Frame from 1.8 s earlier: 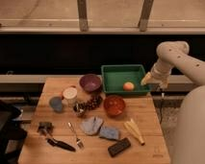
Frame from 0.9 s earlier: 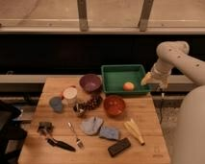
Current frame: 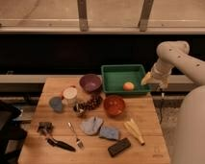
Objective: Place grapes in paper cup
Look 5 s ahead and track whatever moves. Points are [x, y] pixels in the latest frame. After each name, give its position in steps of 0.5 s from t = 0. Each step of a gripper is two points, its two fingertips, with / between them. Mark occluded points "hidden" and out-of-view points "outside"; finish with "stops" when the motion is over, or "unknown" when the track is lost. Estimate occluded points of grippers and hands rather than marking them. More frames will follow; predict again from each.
robot's right gripper: [144, 83]/[166, 86] [143, 83]/[164, 84] [126, 80]/[145, 78] [107, 83]/[125, 78] [92, 88]/[110, 81] [93, 88]/[111, 81] [92, 89]/[110, 82] [88, 94]/[106, 86] [88, 95]/[107, 90] [85, 99]/[103, 95] [84, 101]/[103, 98]

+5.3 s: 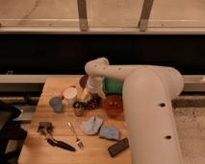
bunch of dark red grapes: [91, 103] [91, 103] [91, 103] [91, 103] [91, 103] [91, 103] [90, 103] [86, 100] [83, 91] [80, 83] [76, 82]
small metal cup: [79, 108] [78, 108] [78, 109] [77, 110] [77, 110] [77, 110] [77, 110] stops
robot's right gripper: [84, 100]/[103, 97] [84, 100]/[102, 97] [84, 99]/[103, 97] [83, 99]/[101, 97] [84, 100]/[102, 98] [87, 102]/[100, 100] [92, 101]/[94, 100] [90, 95]/[91, 95] [88, 86]/[89, 86] [85, 77]/[86, 76] [78, 71]/[79, 70]

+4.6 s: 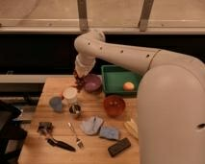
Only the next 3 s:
bunch of dark red grapes: [79, 81] [76, 82] [72, 82] [71, 85] [70, 87] [70, 89] [70, 90]
robot's right gripper: [83, 74]/[84, 74] [78, 71]/[79, 70] [75, 74]/[76, 74] [74, 78]/[75, 77] [72, 81]/[75, 80] [67, 86]/[80, 80] [66, 88]/[80, 81]

